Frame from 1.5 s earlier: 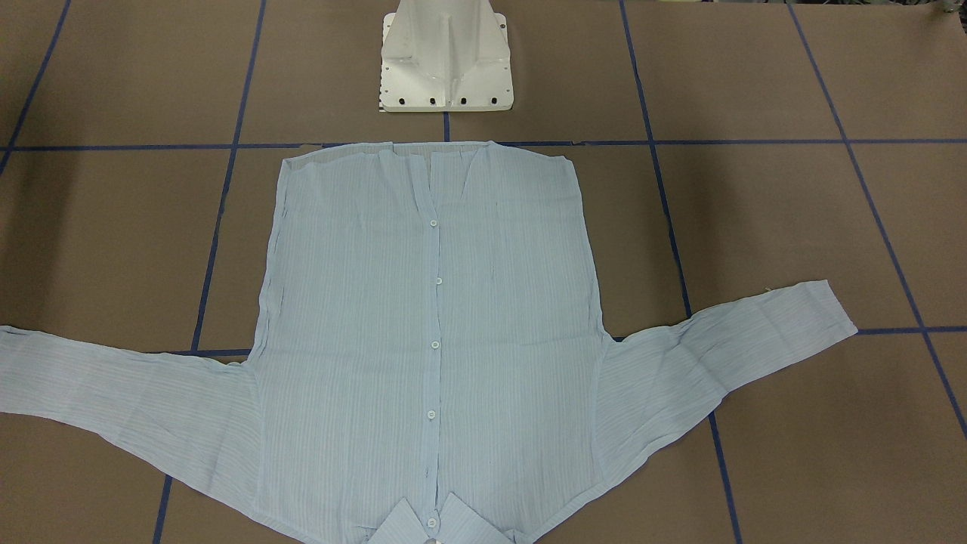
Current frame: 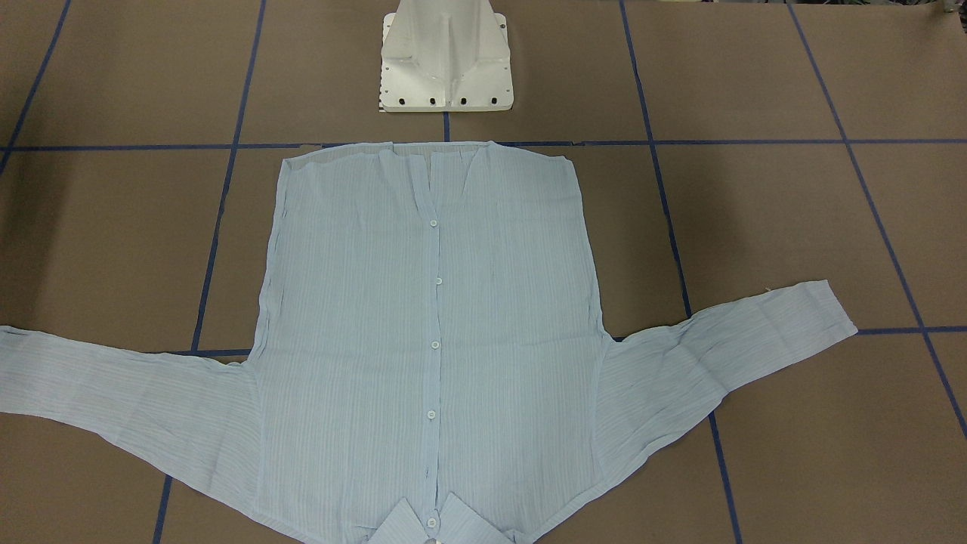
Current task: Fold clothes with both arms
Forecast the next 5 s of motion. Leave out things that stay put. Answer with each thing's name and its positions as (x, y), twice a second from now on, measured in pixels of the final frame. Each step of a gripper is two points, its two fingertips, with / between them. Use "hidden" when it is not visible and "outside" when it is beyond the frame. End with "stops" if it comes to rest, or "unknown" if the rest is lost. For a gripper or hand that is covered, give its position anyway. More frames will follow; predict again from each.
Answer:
robot's right gripper: outside outside outside outside outside (1, 343)/outside (2, 344)/outside outside outside outside outside

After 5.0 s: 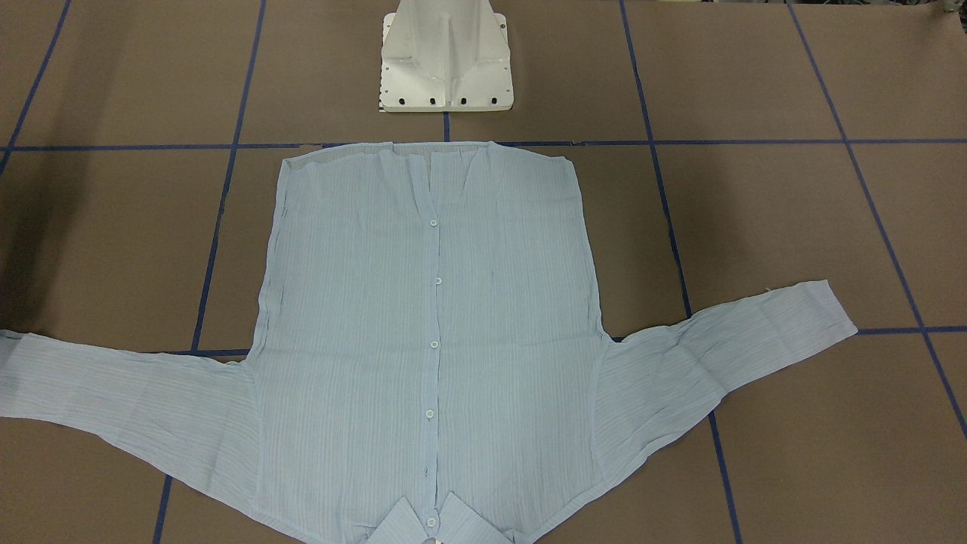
light blue button-up shirt: (429, 358) (433, 358) (437, 357) (441, 357) (449, 354) (457, 352) stops
robot's left gripper: outside outside outside outside outside outside outside outside outside outside/(925, 293) (881, 270)/(835, 273)
robot's right gripper: outside outside (5, 355)/(4, 355) (131, 347)/(130, 347) (338, 322)/(337, 322) (461, 326)/(460, 326) (486, 340)/(485, 341) (544, 344)/(525, 352) (572, 321)/(516, 342) (544, 294)/(482, 308) (441, 278)/(373, 287)

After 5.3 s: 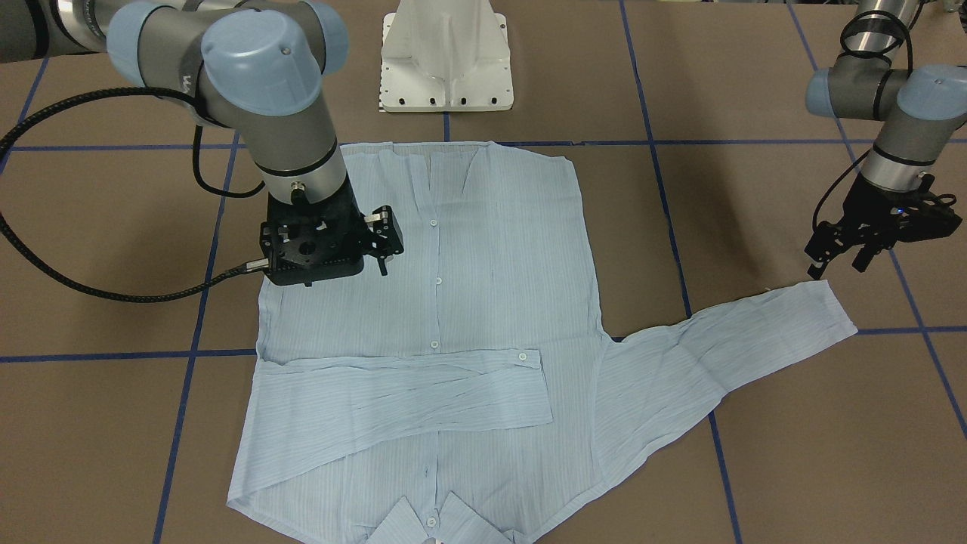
light blue button-up shirt: (464, 351) (464, 351) (464, 351) (464, 351) (465, 351) (466, 351) (465, 351) (453, 352) (441, 348) (432, 344) (430, 343)
robot's left gripper: (856, 272)/(813, 278) (856, 286)/(817, 294) (848, 295)/(816, 301) (841, 299)/(816, 303) (835, 299)/(821, 301) (825, 298)/(825, 298) (800, 295)/(800, 295) (694, 324)/(693, 324) (510, 355)/(509, 355) (399, 336)/(398, 336) (368, 321)/(368, 321)
robot's right gripper: (381, 271)/(313, 281) (365, 269)/(297, 280) (362, 271)/(294, 281) (361, 270)/(293, 280) (362, 269)/(294, 279) (359, 270)/(291, 280) (344, 268)/(276, 278) (260, 267)/(191, 279) (152, 262)/(79, 277) (115, 262)/(41, 277) (114, 263)/(40, 277)

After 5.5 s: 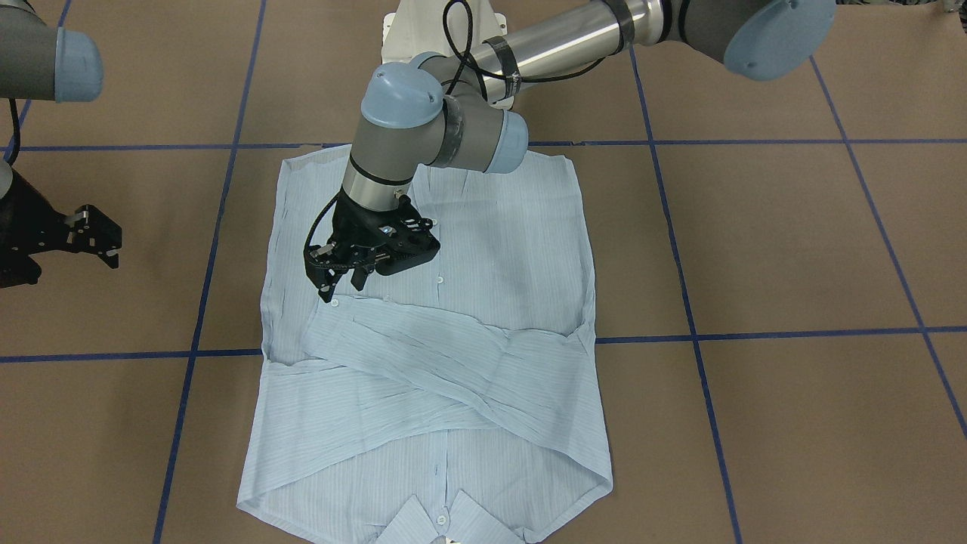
robot's left gripper: (353, 290)/(327, 299) (379, 274)/(327, 285) (477, 232)/(424, 234) (568, 186)/(514, 185) (600, 161)/(546, 158) (602, 158)/(548, 155) (603, 159)/(549, 157) (604, 160)/(550, 158) (604, 160)/(550, 158) (604, 163)/(550, 161) (589, 152)/(540, 154)
robot's right gripper: (115, 263)/(40, 277) (121, 254)/(47, 269) (180, 222)/(113, 234) (238, 193)/(182, 202) (296, 168)/(245, 174) (304, 168)/(256, 172) (301, 171)/(265, 173) (297, 171)/(272, 173) (292, 170)/(279, 171) (287, 169)/(287, 169) (295, 160)/(295, 160)

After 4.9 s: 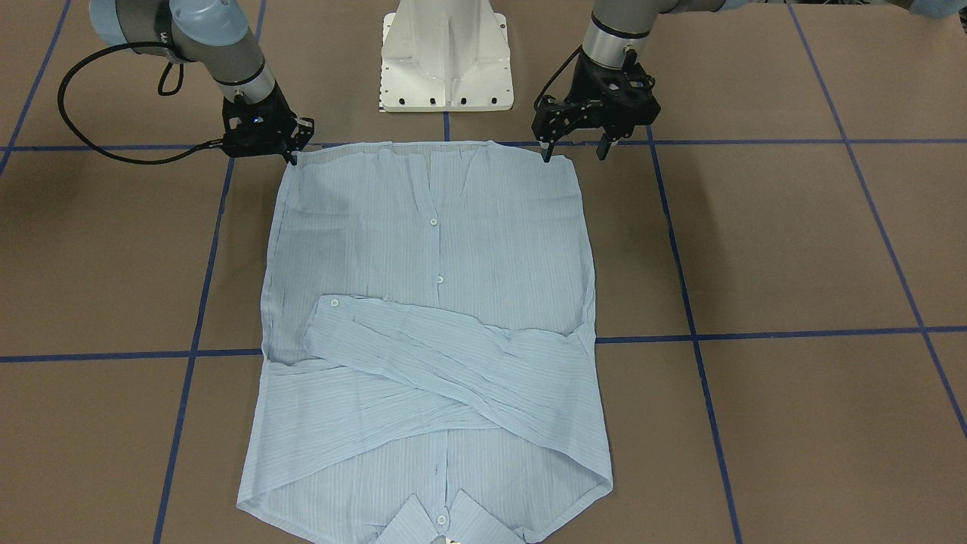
robot's left gripper: (596, 159)/(546, 160) (574, 142)/(531, 146) (583, 160)/(544, 166) (585, 164)/(551, 169) (585, 165)/(552, 171) (582, 167)/(555, 172) (569, 169)/(564, 170) (562, 164)/(561, 165) (568, 164)/(568, 164) (590, 177)/(590, 177) (590, 176)/(590, 176)
robot's right gripper: (294, 162)/(293, 162) (302, 156)/(302, 156) (302, 159)/(302, 159) (301, 160)/(301, 160) (299, 161)/(299, 161) (296, 161)/(296, 161) (289, 164)/(289, 164) (285, 165)/(285, 165) (280, 170)/(279, 170) (255, 178)/(254, 178) (248, 182)/(248, 182)

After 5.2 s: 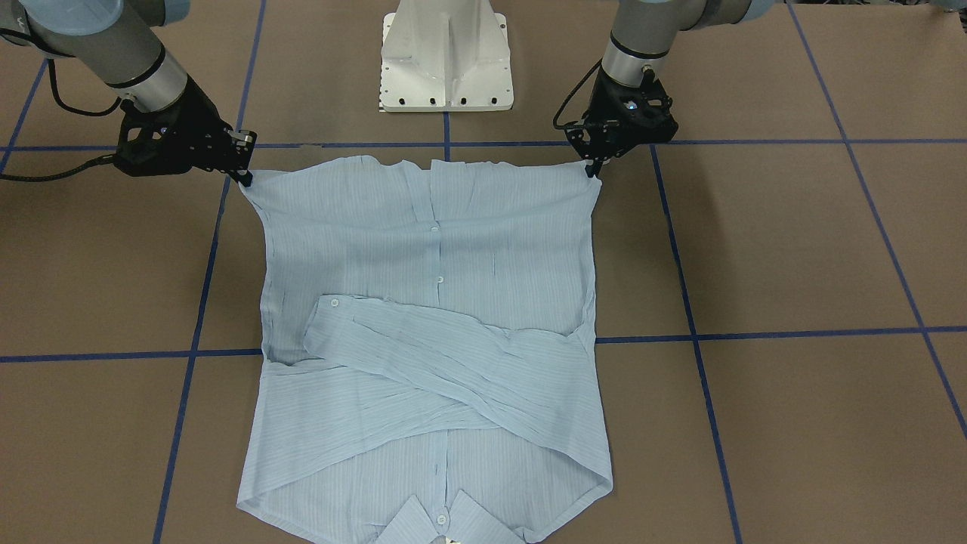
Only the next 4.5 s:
light blue button-up shirt: (429, 348) (429, 366) (430, 396) (430, 414) stops
robot's left gripper: (591, 176)/(590, 176) (602, 204)/(602, 204) (629, 288)/(629, 288) (626, 368)/(626, 369) (619, 410)/(619, 410) (630, 428)/(629, 428) (628, 437)/(627, 437) (643, 435)/(618, 441) (666, 419)/(615, 430) (667, 413)/(615, 423)
robot's right gripper: (249, 183)/(248, 183) (256, 212)/(256, 212) (238, 286)/(238, 286) (237, 367)/(237, 367) (244, 411)/(244, 411) (239, 440)/(239, 440) (240, 444)/(240, 444) (256, 448)/(229, 442) (281, 404)/(225, 397) (296, 354)/(243, 350)

